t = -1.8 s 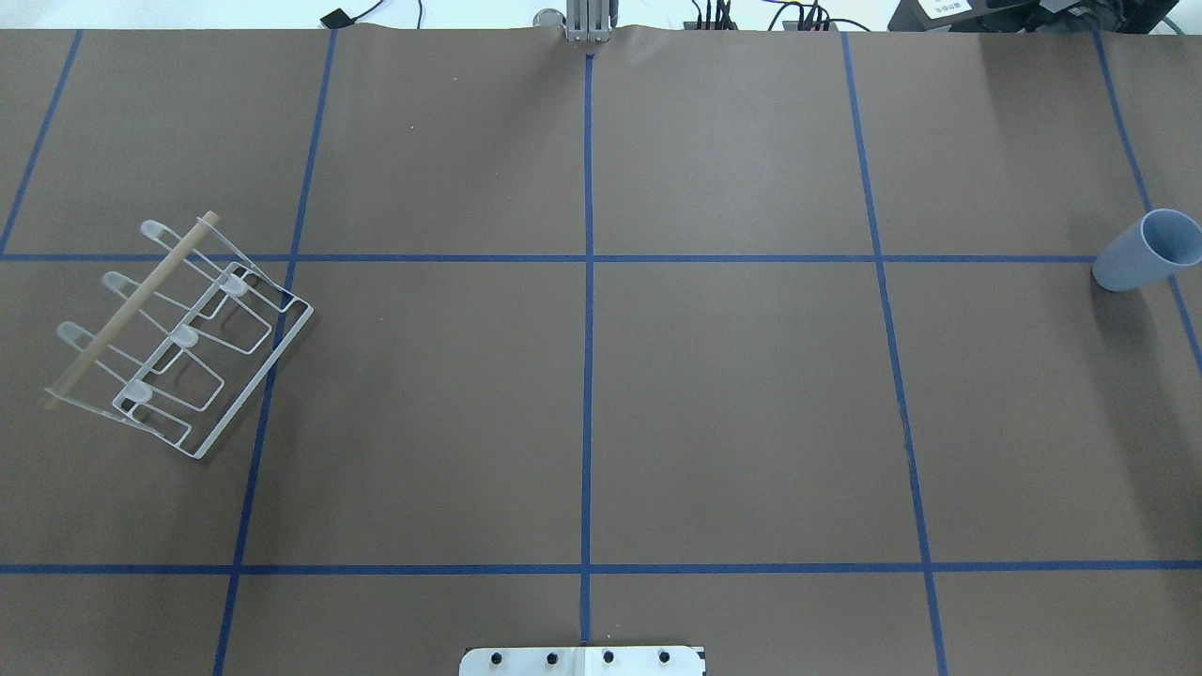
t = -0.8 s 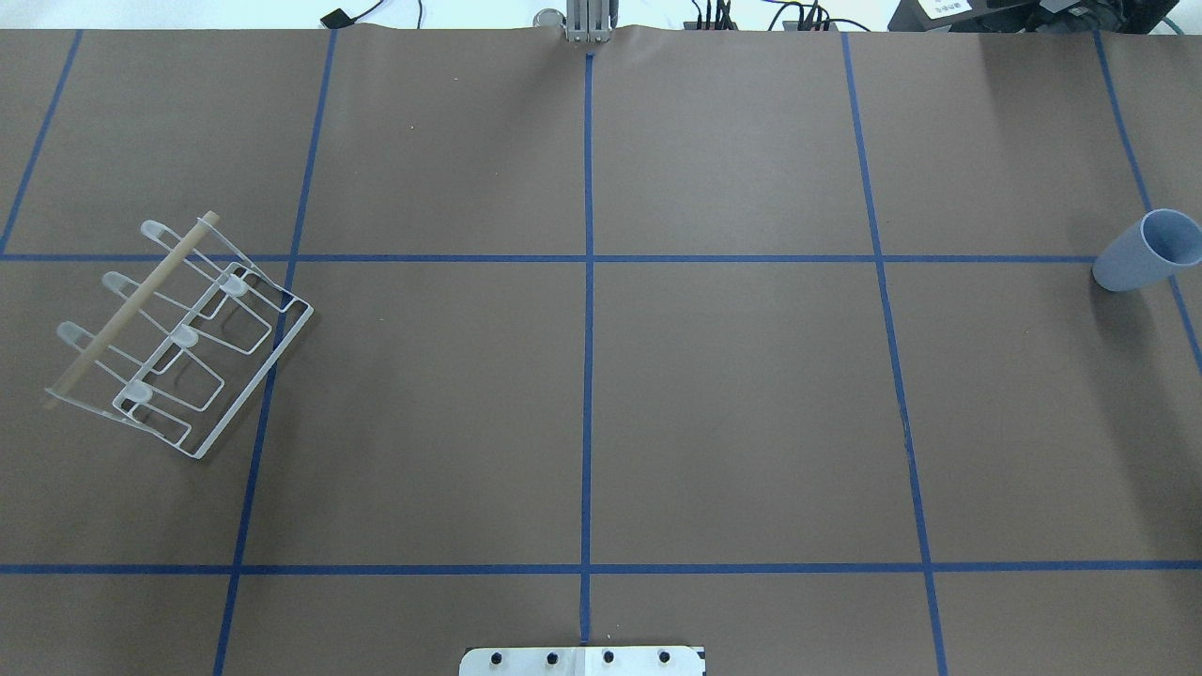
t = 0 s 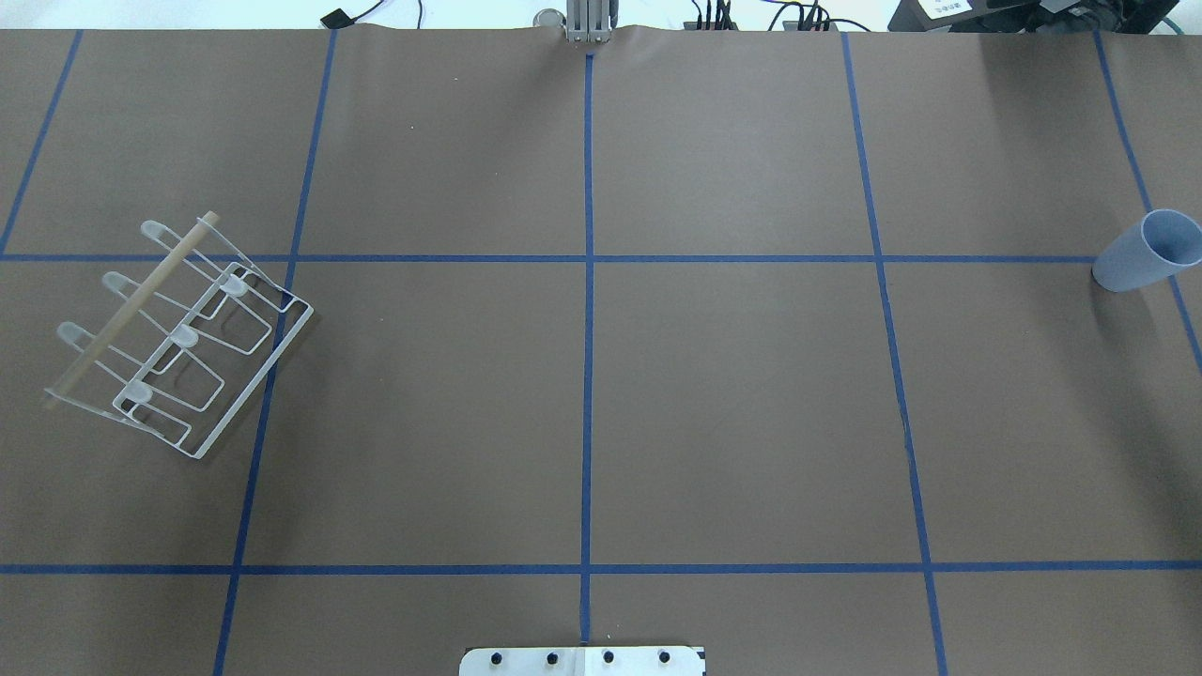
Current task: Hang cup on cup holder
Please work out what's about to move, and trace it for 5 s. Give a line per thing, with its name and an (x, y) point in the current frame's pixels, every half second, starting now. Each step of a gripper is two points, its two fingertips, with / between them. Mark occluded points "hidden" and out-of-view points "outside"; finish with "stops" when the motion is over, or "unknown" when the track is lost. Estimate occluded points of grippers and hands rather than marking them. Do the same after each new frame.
light blue cup: (1148, 250) (1148, 250) (1148, 250) (1148, 250) (1148, 250) (1148, 250) (1148, 250) (1146, 251) (1134, 233) (1071, 172) (997, 138)
robot's right gripper: outside outside (1196, 223)/outside (1167, 229)/outside (1169, 241)/outside (1171, 248)/outside (1167, 259)/outside (1165, 263)/outside (1169, 237)/(1171, 236) (1115, 166)/(1117, 166) (1024, 134)/(1025, 134)

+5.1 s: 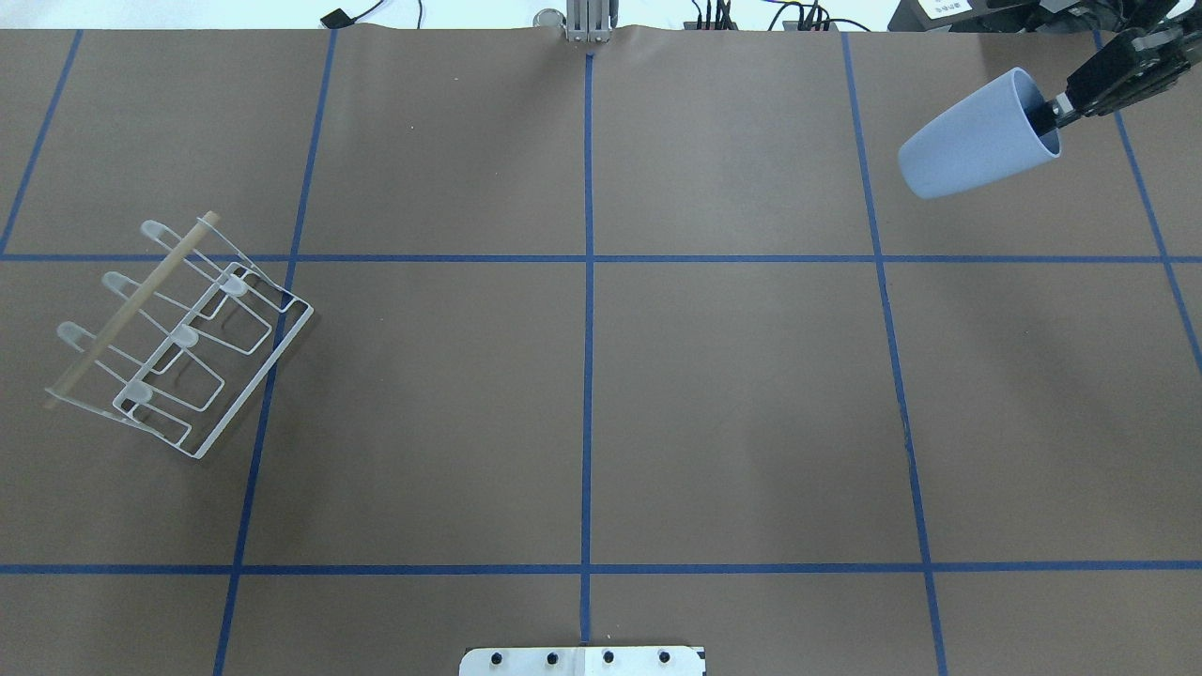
light blue cup: (980, 137) (948, 140) (902, 176) (876, 178) (854, 157) (811, 156) (768, 154) (722, 156) (682, 171) (667, 194) (670, 210)
robot's left gripper: outside (5, 190)/(56, 169) (44, 180)/(94, 159) (60, 184)/(110, 165) (69, 184)/(119, 166) (76, 178)/(126, 159) (182, 160)/(230, 128) (351, 170)/(400, 129) (471, 192)/(499, 127) (528, 185)/(528, 81) (558, 182)/(550, 65)
robot's right gripper: (1016, 133)/(1017, 133) (986, 134)/(987, 134) (922, 182)/(923, 181) (904, 168)/(905, 167) (922, 136)/(924, 135) (910, 109)/(913, 110) (814, 167)/(815, 168) (762, 183)/(763, 185) (724, 201)/(724, 204) (712, 225)/(712, 228) (709, 244)/(708, 247)

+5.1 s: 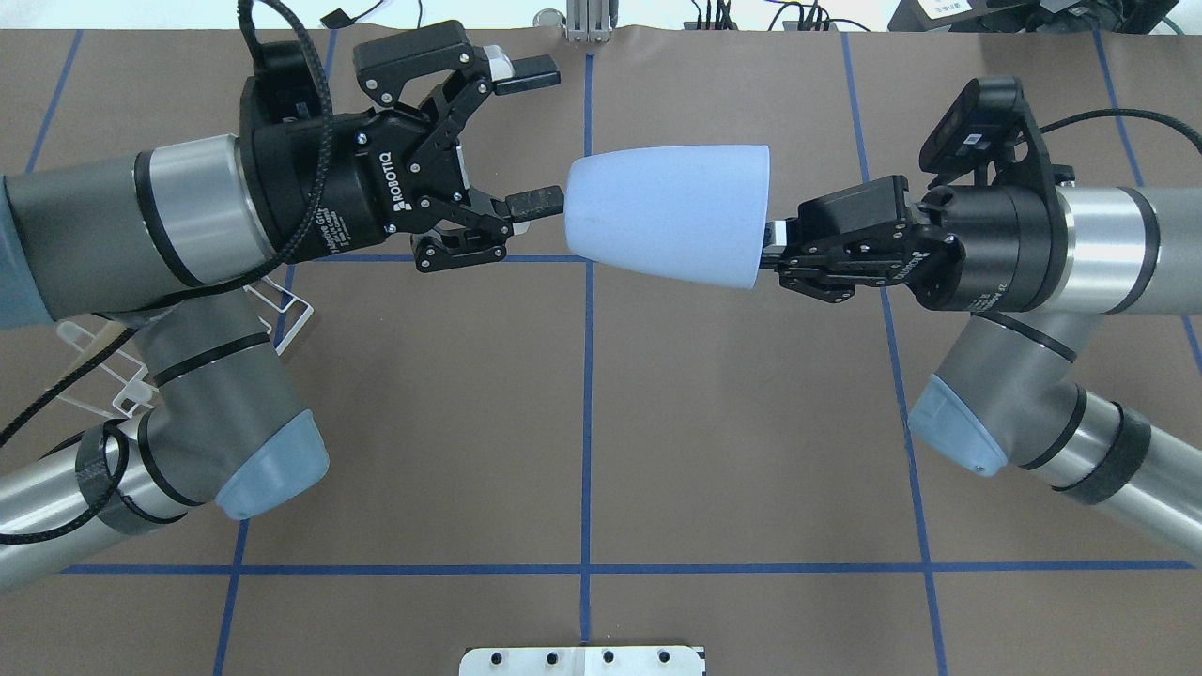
light blue cup: (670, 214) (670, 214) (675, 220) (684, 229) (687, 233) (687, 233) (684, 229) (689, 224) (672, 211) (630, 190) (586, 168)
robot's left gripper: (565, 192)/(558, 76) (595, 237)/(592, 121) (600, 249)/(596, 129) (601, 250)/(598, 132) (611, 244)/(610, 149) (613, 249)/(612, 157) (608, 253)/(607, 157) (610, 252)/(608, 157) (615, 244)/(614, 163) (602, 239)/(600, 159) (513, 184)/(519, 111)
robot's right gripper: (708, 245)/(708, 248) (705, 245)/(704, 248) (705, 249)/(704, 252) (718, 259)/(716, 261) (716, 266)/(715, 269) (715, 265)/(714, 267) (715, 259)/(714, 262) (715, 257)/(714, 260) (722, 250)/(714, 270) (794, 227)/(767, 279) (900, 114)/(891, 156)

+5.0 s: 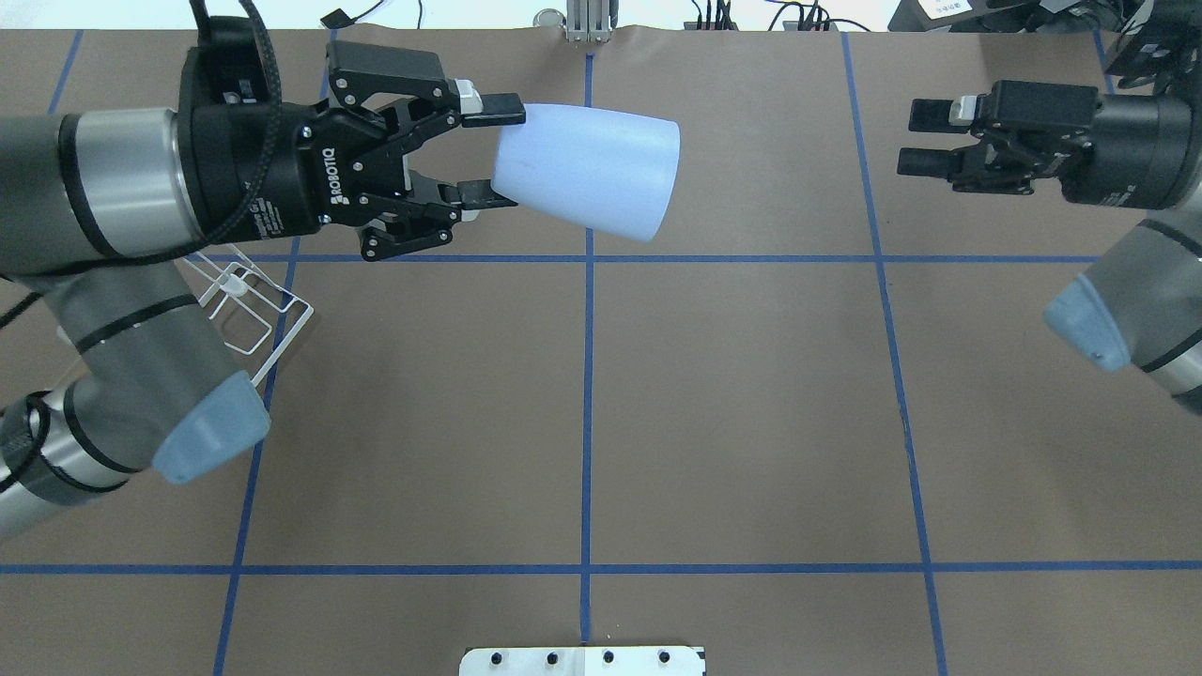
light blue cup: (590, 169) (425, 125) (274, 110) (207, 153) (192, 199) (200, 222) (213, 241) (223, 257) (227, 266) (258, 299) (266, 305)
robot's left gripper: (516, 185)/(521, 113) (350, 97)/(379, 38) (193, 81)/(237, 46) (89, 119)/(155, 113) (120, 163)/(188, 166) (138, 181)/(203, 184) (160, 208)/(223, 212) (178, 215)/(238, 219) (182, 229)/(241, 234) (164, 241)/(249, 249) (44, 197)/(134, 214)
robot's right gripper: (897, 117)/(887, 160) (1056, 42)/(1085, 64) outside outside outside outside outside outside outside outside outside

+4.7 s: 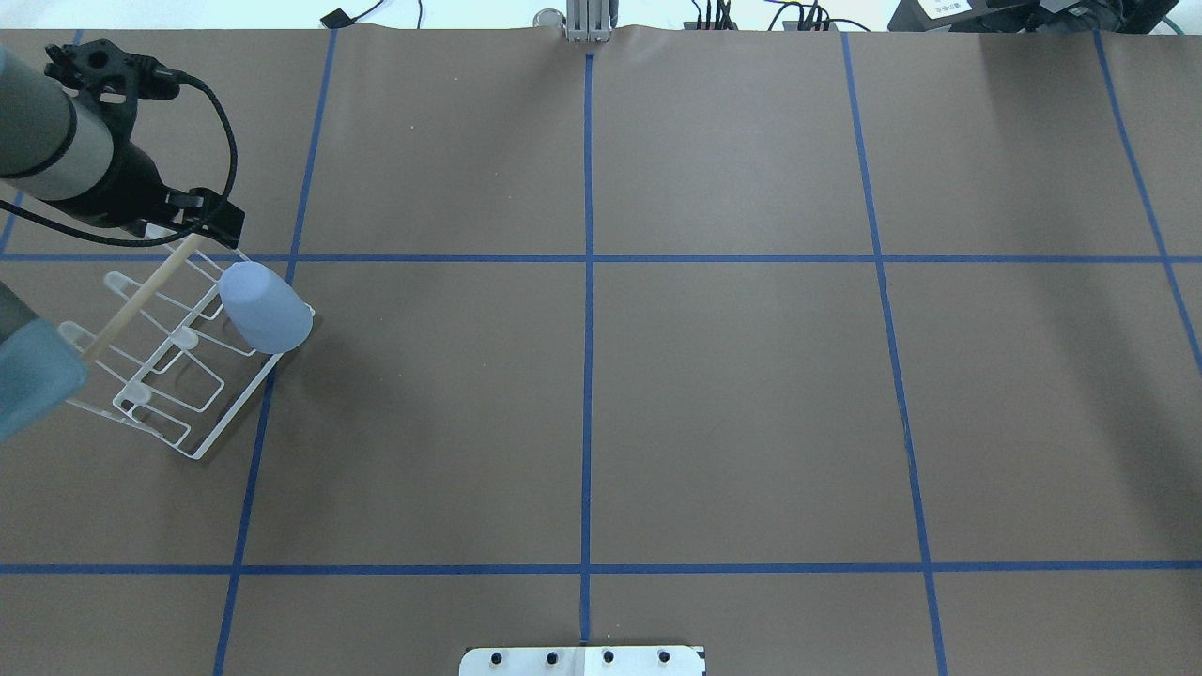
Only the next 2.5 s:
robot's left gripper: (144, 227)/(229, 239) outside/(18, 215) outside outside outside outside

